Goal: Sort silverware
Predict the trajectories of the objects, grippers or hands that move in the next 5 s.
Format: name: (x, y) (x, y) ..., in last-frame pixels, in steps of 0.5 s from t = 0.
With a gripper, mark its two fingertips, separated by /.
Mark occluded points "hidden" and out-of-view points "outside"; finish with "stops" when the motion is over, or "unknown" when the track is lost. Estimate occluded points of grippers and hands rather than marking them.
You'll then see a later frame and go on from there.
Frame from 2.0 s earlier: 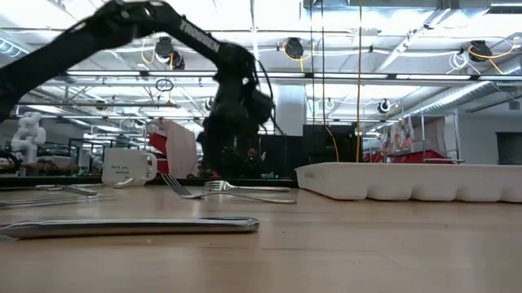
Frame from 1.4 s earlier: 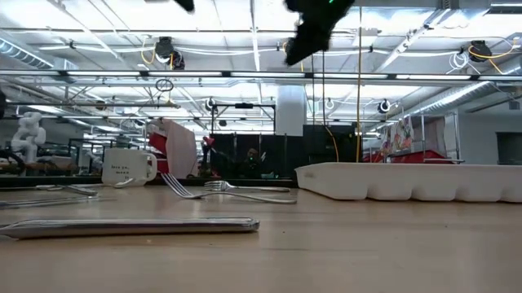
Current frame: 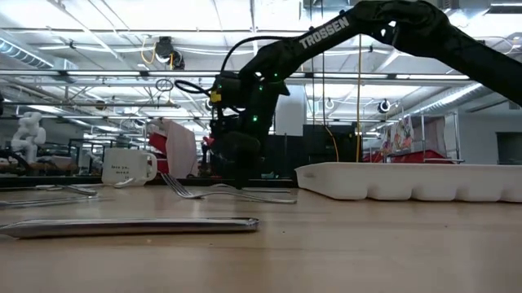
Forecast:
silver fork: (247, 189) (247, 189) (249, 189) (251, 189) (249, 189) (248, 189) (242, 189) (228, 190) (214, 190) (212, 190) (209, 189)
silver fork: (227, 193) (227, 193) (227, 193) (227, 193) (227, 193) (227, 193) (222, 193) (210, 194) (197, 195) stops
robot's left gripper: outside outside outside outside outside outside outside outside outside outside (151, 9)/(152, 9)
robot's right gripper: (238, 187)/(239, 187) (225, 163)/(228, 164) (220, 179)/(230, 179) (215, 156)/(217, 157) (296, 171)/(296, 171) (288, 192)/(288, 192) (253, 163)/(253, 163) (251, 192)/(251, 192) (201, 159)/(201, 159) (236, 161)/(228, 158) (226, 190)/(217, 183)

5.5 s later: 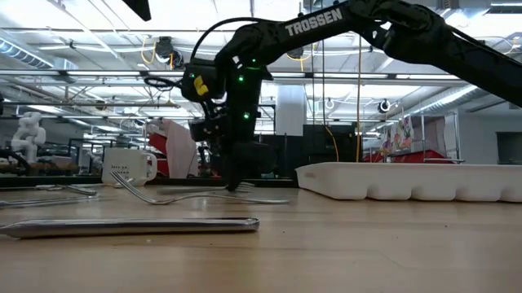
silver fork: (207, 189) (244, 145) (281, 101) (354, 115) (387, 134) (377, 144) hidden hidden hidden hidden hidden
robot's left gripper: (149, 23)/(150, 23) (150, 23)/(151, 22) (150, 22)/(151, 22) (150, 22)/(151, 22) (159, 19)/(160, 18) (159, 19)/(160, 18) (158, 19)/(159, 19) (158, 19)/(159, 19) (158, 19)/(159, 19) (196, 3)/(198, 2) (231, 32)/(233, 31)
robot's right gripper: (237, 193)/(236, 192) (255, 159)/(255, 159) (304, 105)/(304, 105) (396, 120)/(396, 120) (400, 128)/(400, 128) (379, 151)/(379, 151) (373, 167)/(373, 167) (358, 170)/(355, 170) (347, 159)/(331, 157) (374, 79)/(370, 87) (518, 105)/outside

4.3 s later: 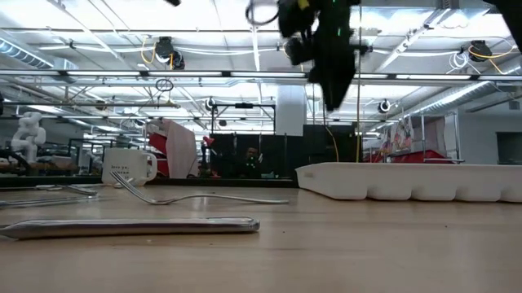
silver fork: hidden hidden hidden hidden hidden hidden hidden (434, 100) (368, 128) (362, 153) (352, 168)
robot's left gripper: (179, 7)/(181, 7) (220, 21)/(222, 20) (231, 39)/(232, 38) stops
robot's right gripper: (339, 112)/(333, 114) (477, 84)/(483, 93) outside outside outside outside outside (389, 67)/(389, 67) (359, 116)/(359, 116) (353, 148)/(353, 148) (349, 152)/(356, 161)

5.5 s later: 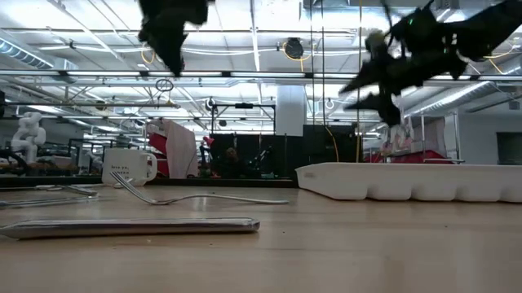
silver table knife: (73, 190) (73, 190) (73, 190) (73, 190) (73, 190) (73, 190) (73, 190) (73, 190) (73, 190) (77, 190) (131, 189)
robot's left gripper: (178, 79)/(179, 79) (101, 157)/(102, 157) (73, 160)/(76, 161) (119, 172)/(121, 172) (109, 173)/(108, 173) (109, 174)/(103, 173) (86, 170)/(59, 166) (101, 175)/(71, 175) (81, 198)/(47, 200) (76, 204)/(71, 204) (108, 180)/(108, 180)
robot's right gripper: (338, 96)/(342, 110) (352, 53)/(354, 68) (355, 62)/(357, 76) (357, 67)/(359, 79) stops

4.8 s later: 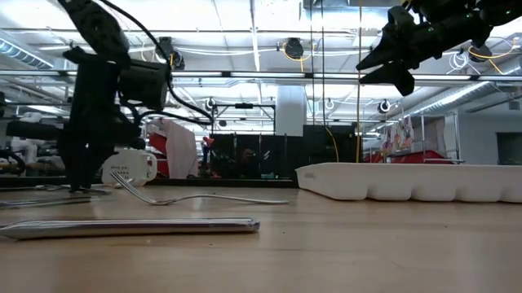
silver table knife: (83, 190) (202, 189) (208, 189) (208, 189) (208, 189) (208, 189) (208, 189) (208, 189) (209, 179) (238, 134) (292, 93)
robot's left gripper: (85, 193)/(81, 193) (140, 164)/(140, 164) (174, 157)/(179, 157) (159, 188)/(168, 189) (161, 187)/(164, 191) (179, 175)/(174, 179) (178, 192)/(171, 195) (173, 202)/(171, 203) (174, 186)/(173, 187) (208, 145)/(206, 146) (270, 94)/(268, 97)
robot's right gripper: (356, 68)/(358, 80) (356, 68)/(358, 80) (356, 65)/(358, 81) (356, 62)/(358, 79) (356, 61)/(358, 79) (356, 62)/(358, 80) (357, 63)/(359, 81) (358, 65)/(360, 83) (358, 65)/(360, 83) (358, 71)/(361, 87) (365, 84)/(372, 96)

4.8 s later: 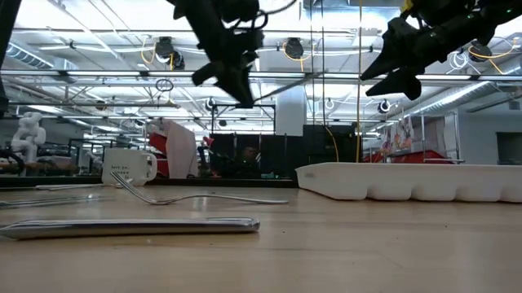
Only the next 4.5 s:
silver table knife: (276, 92) (316, 96) (350, 109) (370, 131) (377, 146) (376, 159) (375, 167) hidden hidden hidden
robot's left gripper: (252, 106)/(250, 108) (287, 107)/(284, 110) (336, 114)/(333, 118) (361, 129)/(358, 133) (373, 140)/(369, 144) (385, 152)/(381, 157) (381, 164)/(377, 168) (394, 156)/(384, 167) (351, 67)/(354, 72) (219, 89)/(227, 89)
robot's right gripper: (360, 79)/(365, 93) (382, 75)/(392, 84) (394, 56)/(403, 66) stops

